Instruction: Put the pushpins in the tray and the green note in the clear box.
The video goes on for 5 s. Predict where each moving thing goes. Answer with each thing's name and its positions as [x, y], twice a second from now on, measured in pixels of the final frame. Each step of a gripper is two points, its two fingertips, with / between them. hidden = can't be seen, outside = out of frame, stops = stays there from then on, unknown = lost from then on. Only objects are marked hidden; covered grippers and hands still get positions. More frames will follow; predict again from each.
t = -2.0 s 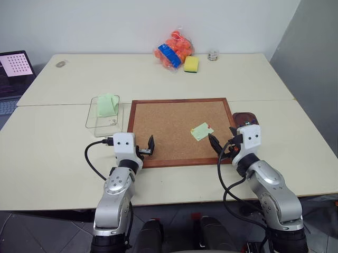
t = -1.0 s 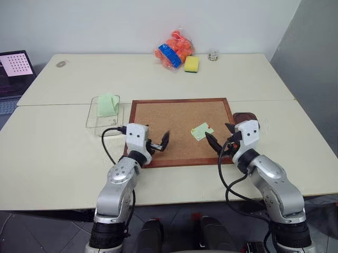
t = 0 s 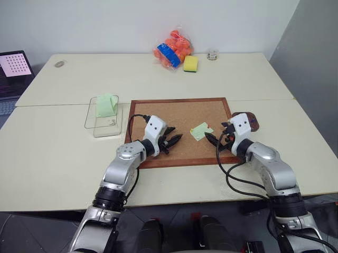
red pushpin: [209, 126] [209, 126] [209, 126] hidden hidden hidden hidden hidden hidden [241, 119] [241, 119]
left gripper: [175, 128]/[183, 134] [178, 133]/[179, 135] stops
right gripper: [204, 132]/[221, 123] [200, 131]/[216, 123] [200, 129]/[212, 123] [204, 126]/[208, 124] [206, 120]/[208, 118] [219, 115]/[221, 113] [235, 113]/[237, 112] [240, 115]/[251, 112] [205, 131]/[219, 121] [191, 142]/[202, 129] [190, 143]/[198, 134]

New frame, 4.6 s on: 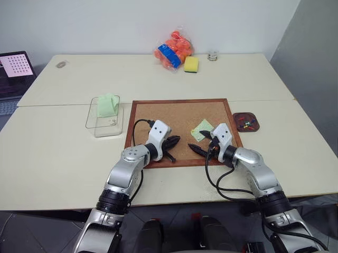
white pushpin: [199, 138] [199, 138] hidden hidden hidden hidden hidden hidden [241, 118] [241, 118] hidden
right gripper: [188, 144]/[199, 131] [190, 143]/[198, 135] [194, 138]/[196, 136] [213, 121]/[215, 120] [241, 109]/[243, 108] [242, 115]/[246, 114] [228, 110]/[247, 108] [205, 120]/[219, 116] [183, 131]/[191, 125] [187, 129]/[189, 127] [191, 122]/[192, 121]

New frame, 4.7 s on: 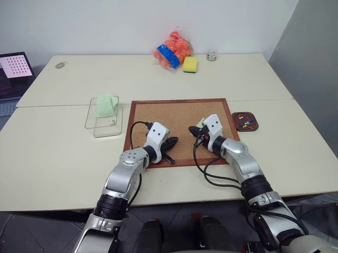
green paper note: [200, 129] [203, 124] [205, 120] [202, 120] [199, 123] [198, 125] [197, 127] [210, 134] [211, 135] [197, 126] [149, 109]
left gripper: [177, 137]/[178, 139] [184, 131]/[189, 135] [190, 125]/[200, 131] [190, 120]/[202, 126] [193, 119]/[202, 121] [193, 121]/[198, 123] [193, 123]/[195, 124] [207, 128]/[209, 129] [209, 129]/[211, 131] [195, 120]/[196, 122] [144, 105]/[146, 106]
right gripper: [188, 128]/[189, 127] [194, 118]/[195, 116] [199, 107]/[200, 106] [196, 106]/[197, 105] [192, 109]/[193, 107] [196, 107]/[198, 105] [200, 105]/[202, 104] [241, 112]/[243, 111] [240, 111]/[252, 112] [225, 113]/[243, 109] [194, 120]/[210, 106]

